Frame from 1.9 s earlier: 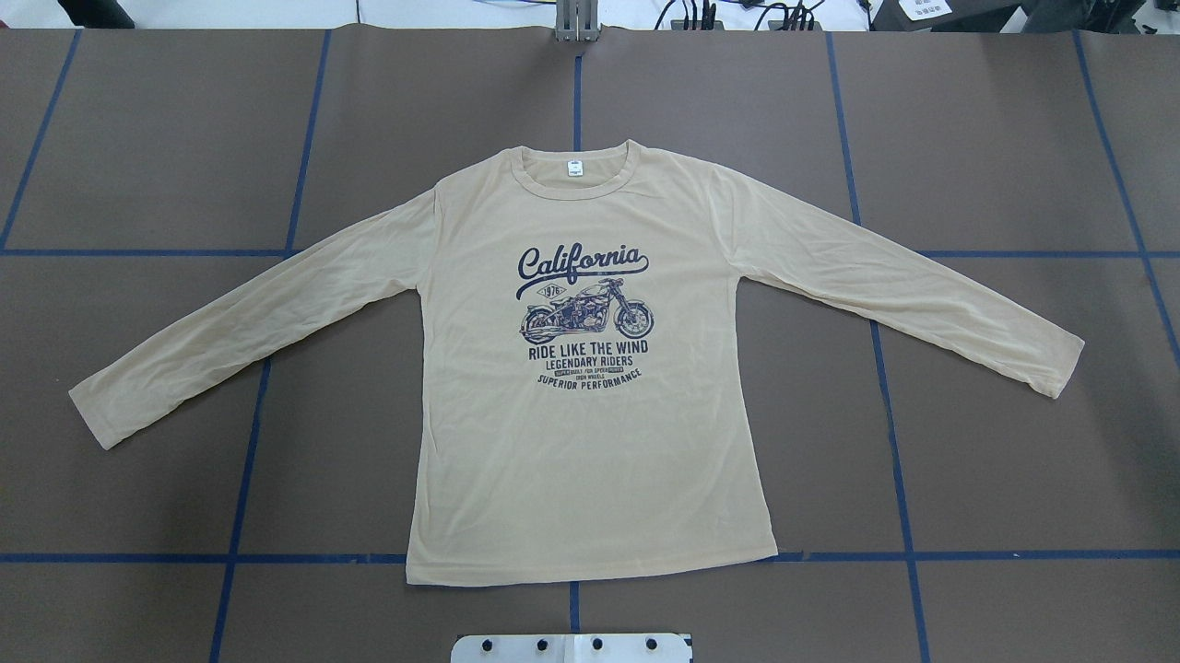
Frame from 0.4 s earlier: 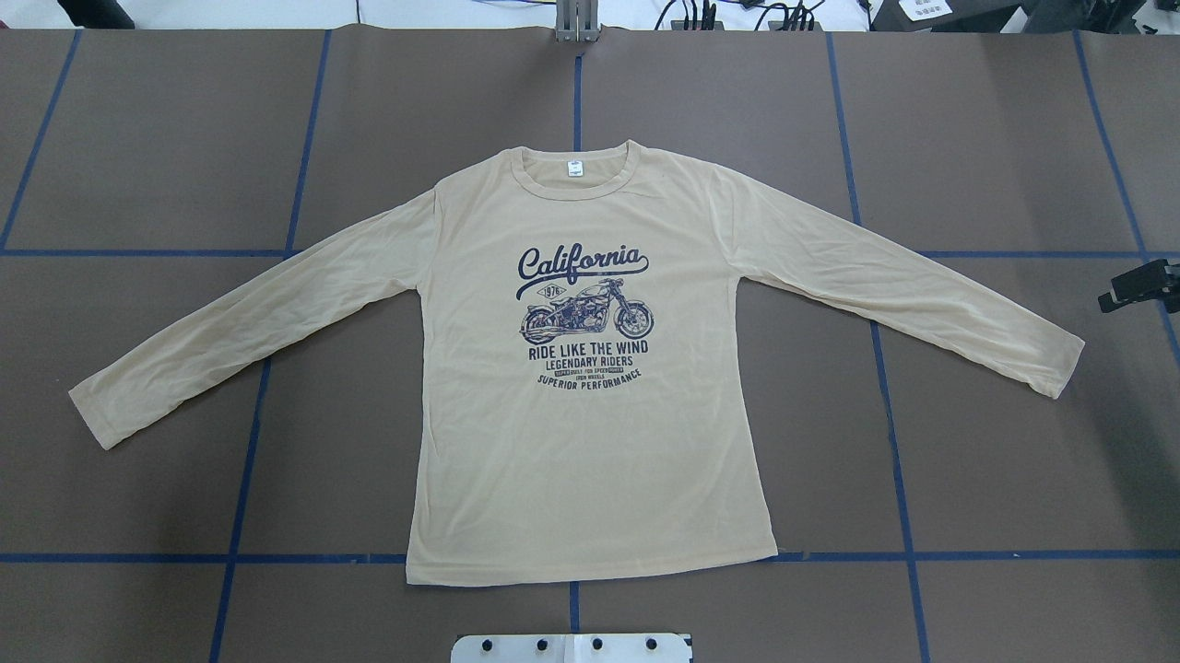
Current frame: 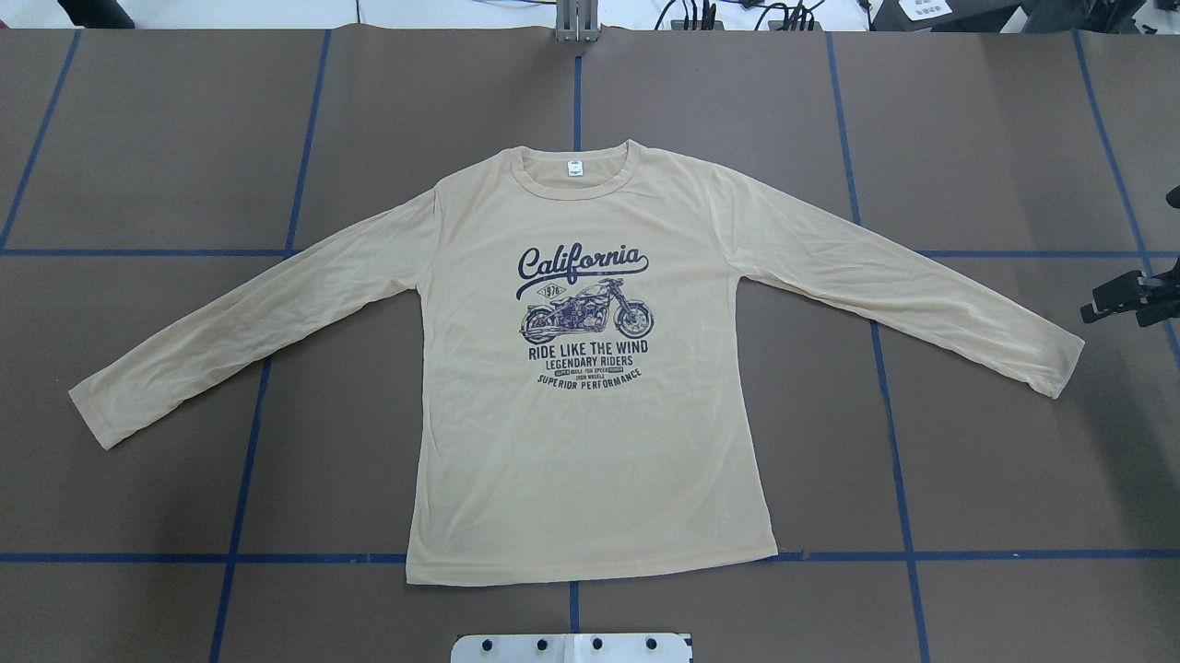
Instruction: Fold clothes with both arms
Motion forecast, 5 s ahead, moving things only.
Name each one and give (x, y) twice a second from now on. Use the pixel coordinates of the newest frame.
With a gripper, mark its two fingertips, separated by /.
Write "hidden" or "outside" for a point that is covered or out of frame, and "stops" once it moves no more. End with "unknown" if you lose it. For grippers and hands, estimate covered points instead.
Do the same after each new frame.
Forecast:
cream long-sleeve shirt: (579, 359) (579, 359) (579, 359) (579, 359) (579, 359) (575, 359) (566, 359) (554, 361) (545, 364) (535, 366) (535, 367)
robot's right gripper: (1085, 316)/(1140, 319) (1070, 331)/(1129, 334) (1062, 341)/(1116, 343) (1064, 347)/(1100, 349) (1076, 349)/(1077, 349) (1044, 325)/(1044, 325) (904, 237)/(904, 237) (679, 179)/(679, 179) (552, 136)/(552, 136) (459, 158)/(459, 158) (417, 170)/(423, 172)

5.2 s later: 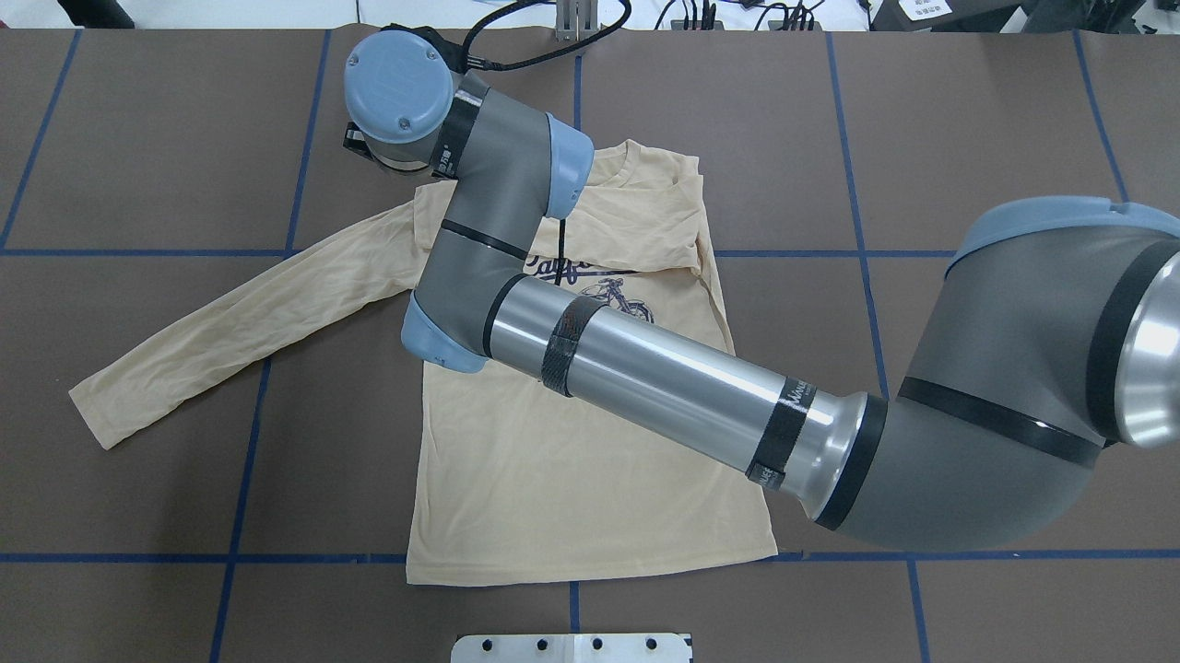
cream long-sleeve shirt: (535, 367) (535, 367) (535, 367) (535, 367) (535, 367) (535, 367) (535, 367) (535, 367) (536, 367) (548, 367) (565, 367)
robot's left gripper: outside outside outside/(57, 285) (17, 324)/(72, 336) (52, 355)/(98, 367) (63, 371)/(100, 382) (62, 381)/(96, 391) (69, 388)/(99, 397) (91, 396)/(91, 396) (163, 365)/(163, 365) (418, 290)/(419, 290)
robot's right gripper: (403, 167)/(420, 171) (368, 172)/(428, 194) (441, 199)/(511, 227) (492, 200)/(559, 227) (514, 209)/(580, 236) (551, 220)/(617, 248) (562, 224)/(628, 252) (571, 228)/(636, 255) (582, 224)/(647, 252) (733, 207)/(796, 234) (867, 219)/(932, 235)

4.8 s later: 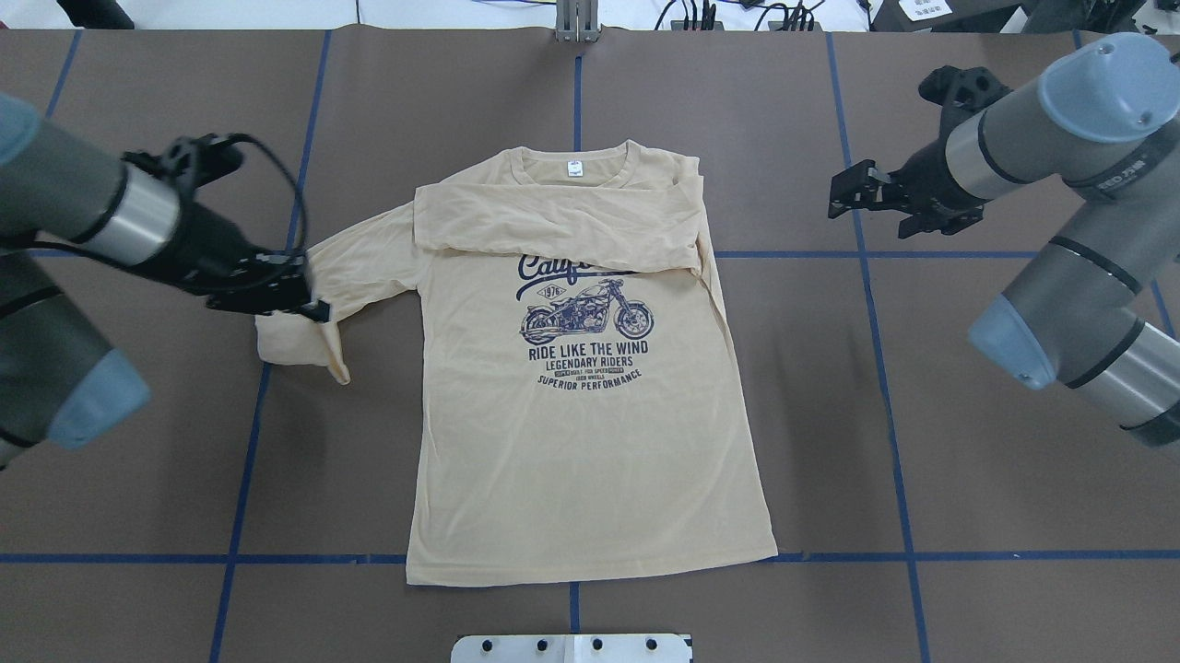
robot's left gripper: (320, 317)/(321, 317) (529, 247)/(530, 247) (617, 188)/(618, 188) (656, 168)/(656, 168) (701, 177)/(701, 176) (702, 190)/(706, 187) (686, 208)/(715, 188) (579, 243)/(608, 226) (447, 225)/(476, 213) (431, 220)/(461, 207) (431, 221)/(461, 208)
robot's right gripper: (828, 212)/(892, 230) (923, 230)/(989, 242) (997, 236)/(1066, 242) (1007, 239)/(1076, 245) (1004, 243)/(1073, 249) (1003, 244)/(1071, 250) (993, 244)/(1061, 254) (856, 316)/(918, 342) (735, 444)/(794, 481) (724, 507)/(781, 551) (737, 524)/(793, 568)

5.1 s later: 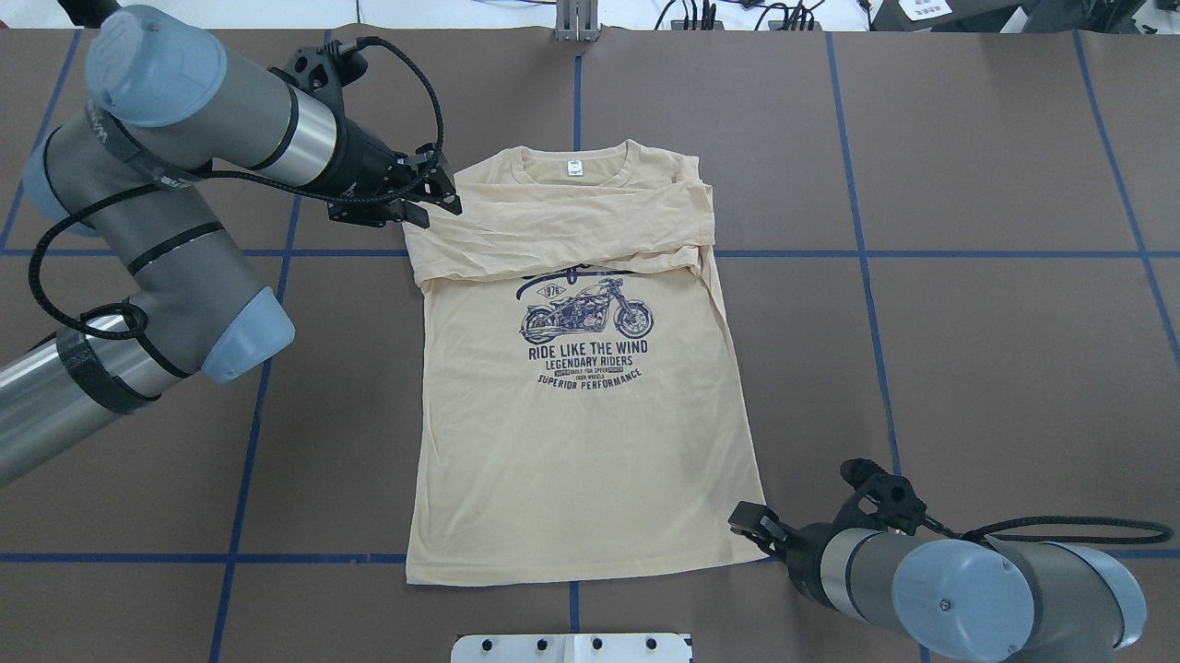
robot's left gripper: (430, 221)/(461, 208) (429, 220)/(460, 208) (429, 221)/(459, 208) (429, 221)/(459, 208) (426, 234)/(456, 219) (404, 353)/(434, 339) (403, 472)/(440, 457) (389, 520)/(441, 496) (386, 568)/(435, 540) (393, 586)/(436, 559) (400, 604)/(437, 579)
robot's right gripper: (738, 525)/(793, 568) (743, 529)/(791, 567) (748, 535)/(782, 561) (764, 548)/(764, 549) (773, 562)/(774, 563) (781, 582)/(782, 583) stops

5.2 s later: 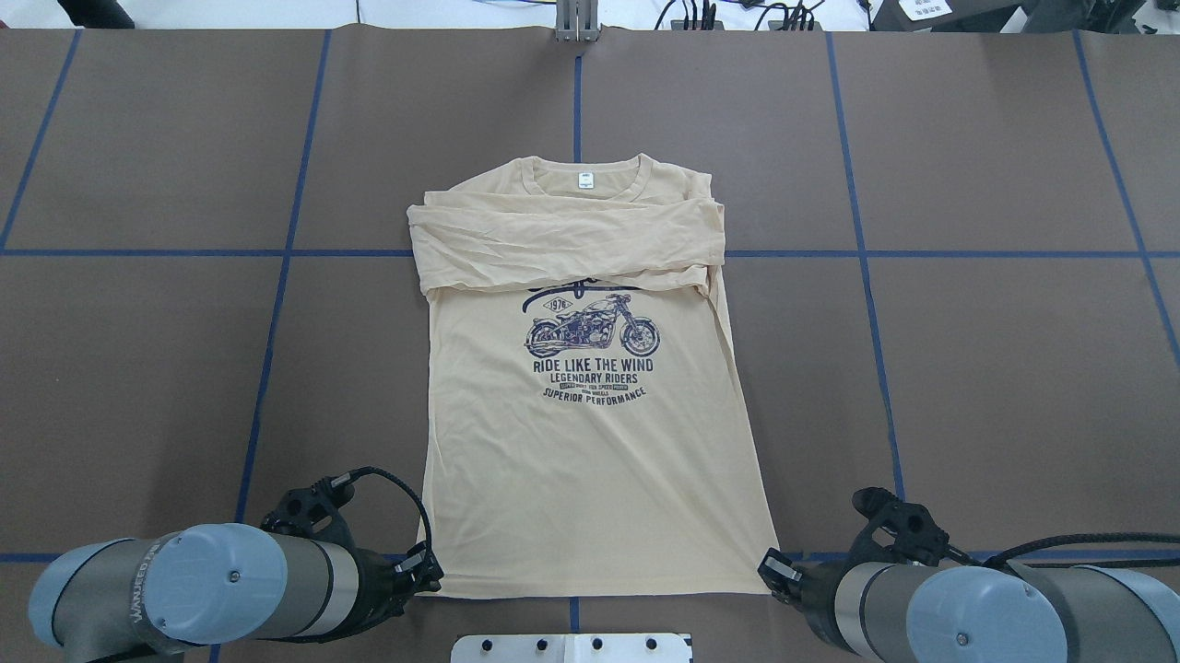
cream long-sleeve shirt: (586, 385) (586, 385) (586, 386) (587, 395) (588, 403) (585, 377) (582, 340) (582, 313) (580, 295) (575, 284) (573, 277)
robot's left gripper: (404, 606)/(436, 584) (413, 601)/(428, 591) (420, 595)/(421, 594) (422, 594)/(423, 593) (403, 609)/(404, 608) (395, 553)/(396, 553) (391, 415)/(392, 415) (386, 323)/(386, 323) (397, 239)/(398, 239) (397, 192)/(397, 192) (407, 182)/(408, 182)
robot's right gripper: (779, 589)/(780, 590) (779, 589)/(779, 589) (780, 588)/(781, 589) (776, 592)/(777, 593) (771, 618)/(772, 618) (798, 559)/(799, 560) (776, 460)/(777, 461) (801, 351)/(802, 351) (758, 245)/(759, 246) (733, 196)/(734, 197) (720, 189)/(721, 189)

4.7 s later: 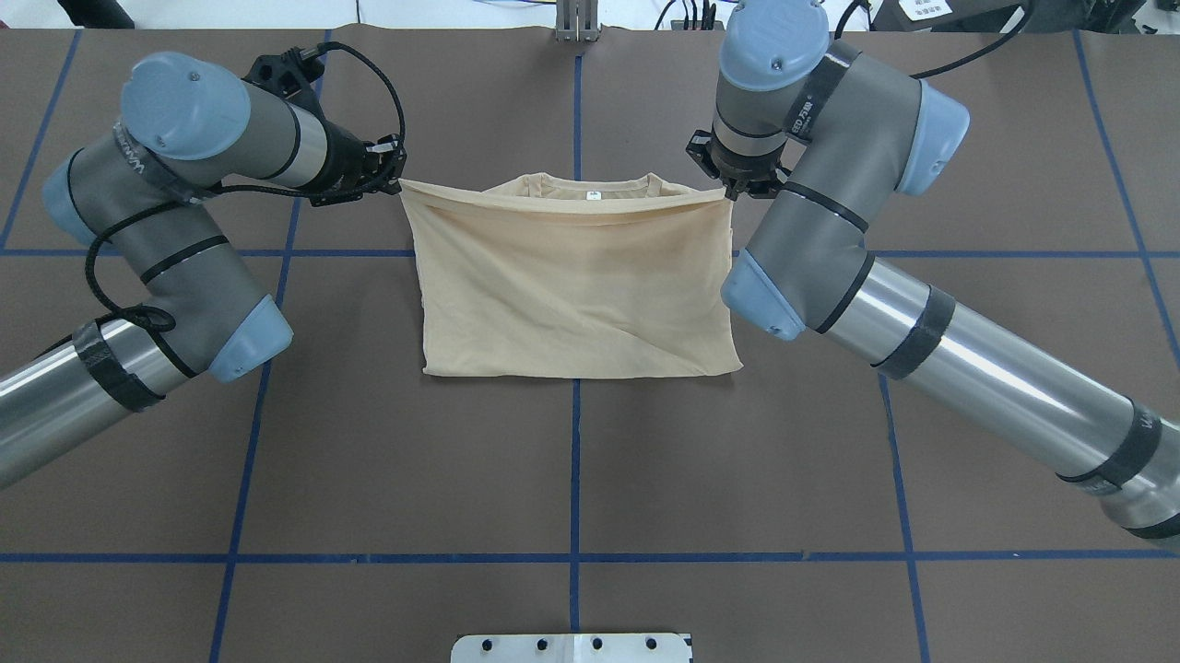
robot's left gripper: (399, 186)/(399, 186) (410, 182)/(410, 182) (414, 183)/(414, 183) (408, 187)/(417, 183) (403, 171)/(413, 166) (368, 123)/(378, 118) (354, 122)/(364, 117) (346, 121)/(356, 116) stops
robot's right gripper: (731, 193)/(732, 193) (720, 189)/(721, 189) (722, 188)/(723, 189) (706, 176)/(726, 185) (703, 153)/(740, 175) (728, 228)/(763, 260) (728, 305)/(763, 341) (719, 340)/(754, 374) (721, 353)/(747, 377) (728, 357)/(728, 357) (740, 351)/(743, 354)

